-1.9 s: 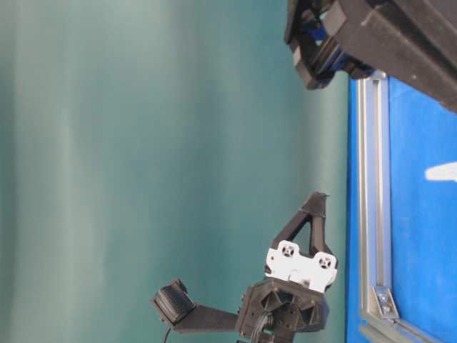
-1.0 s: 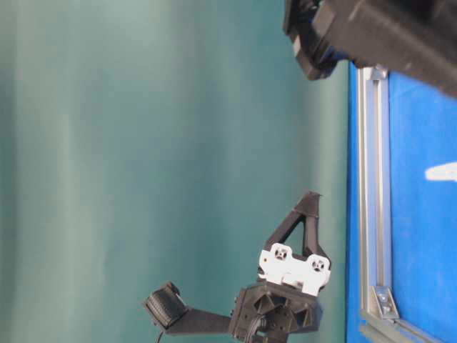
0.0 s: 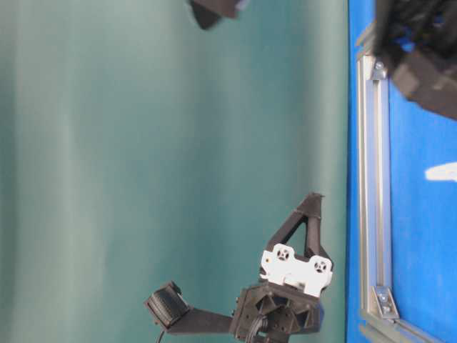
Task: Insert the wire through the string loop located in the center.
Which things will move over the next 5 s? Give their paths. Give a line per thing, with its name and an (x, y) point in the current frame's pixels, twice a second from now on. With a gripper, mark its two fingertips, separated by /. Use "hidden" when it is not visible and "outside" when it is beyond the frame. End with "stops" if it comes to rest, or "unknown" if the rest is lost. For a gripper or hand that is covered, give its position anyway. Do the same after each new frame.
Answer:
left gripper: (322, 196)/(314, 193) (327, 199)/(318, 196) (329, 201)/(320, 198) stops

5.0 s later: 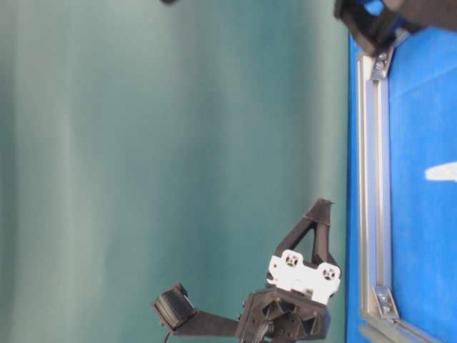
black USB wire: hidden hidden hidden hidden (450, 112) (449, 113) (449, 113) (449, 113) (449, 116) (449, 126) (449, 136)
right gripper: outside outside outside outside (441, 66)/(450, 60) (440, 66)/(449, 61) (440, 66)/(449, 61) (440, 66)/(449, 61) (440, 73)/(449, 67) (441, 95)/(450, 89) (442, 117)/(451, 111)

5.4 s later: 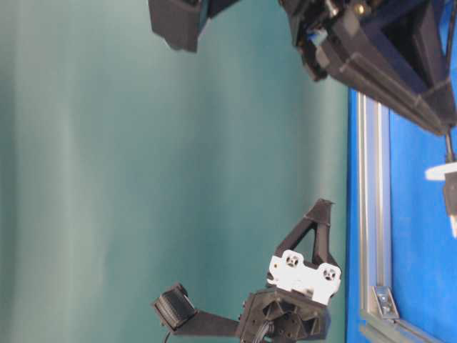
black USB wire: (449, 143) (451, 163) (451, 163) (451, 163) (451, 163) (451, 163) (451, 163) (451, 163) (451, 163) (453, 164) (454, 171)
left gripper: (331, 202)/(323, 199) (333, 203)/(324, 200) (346, 208)/(335, 205) (391, 221)/(376, 214) (417, 228)/(401, 221) (430, 229)/(415, 221) (445, 228)/(434, 218) (456, 226)/(447, 215) (456, 221)/(449, 214) (456, 224)/(452, 218) (456, 225)/(453, 220)
right gripper: (443, 133)/(451, 126) (444, 162)/(453, 156) (444, 162)/(453, 156) (444, 162)/(453, 156) (444, 162)/(453, 156) (444, 162)/(453, 156) (444, 162)/(453, 156) (444, 162)/(453, 156) (444, 162)/(453, 156) (446, 162)/(456, 155) (439, 161)/(456, 143)

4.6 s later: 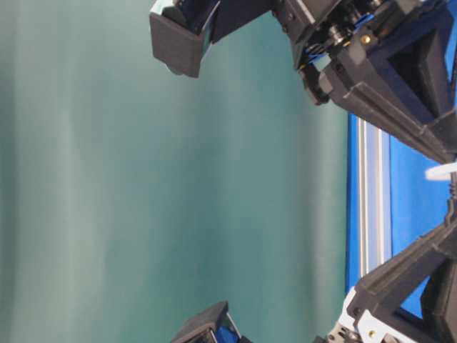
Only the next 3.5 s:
black USB wire: (453, 164) (455, 173) (455, 175) (447, 240) (448, 288) (453, 318) hidden hidden
right gripper: (446, 162)/(456, 154) (437, 160)/(456, 140) (433, 161)/(456, 136) (433, 161)/(456, 136) (433, 161)/(456, 136) (432, 161)/(456, 135) (423, 157)/(456, 133) (414, 153)/(456, 132)

